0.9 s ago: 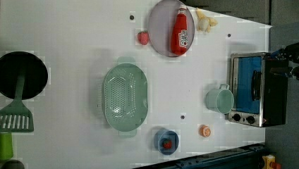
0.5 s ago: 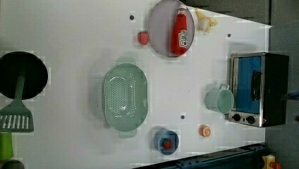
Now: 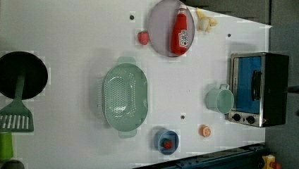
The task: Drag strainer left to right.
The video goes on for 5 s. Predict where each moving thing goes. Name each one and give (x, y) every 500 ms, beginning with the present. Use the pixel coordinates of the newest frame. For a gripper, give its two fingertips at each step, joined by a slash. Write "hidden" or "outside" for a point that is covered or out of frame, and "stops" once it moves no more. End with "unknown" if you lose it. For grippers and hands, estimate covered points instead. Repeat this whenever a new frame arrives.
green oval strainer: (125, 97) (125, 97) (125, 97) (125, 97) (127, 97) (128, 96) (130, 96) (139, 93) (153, 93) (173, 89) (182, 90)
black robot gripper: outside outside outside (124, 91)/(132, 116) (125, 87)/(130, 111) (126, 84)/(129, 107) (133, 85)/(135, 107) (143, 84)/(144, 106) (156, 83)/(157, 104) (177, 80)/(177, 100) (185, 81)/(185, 101)

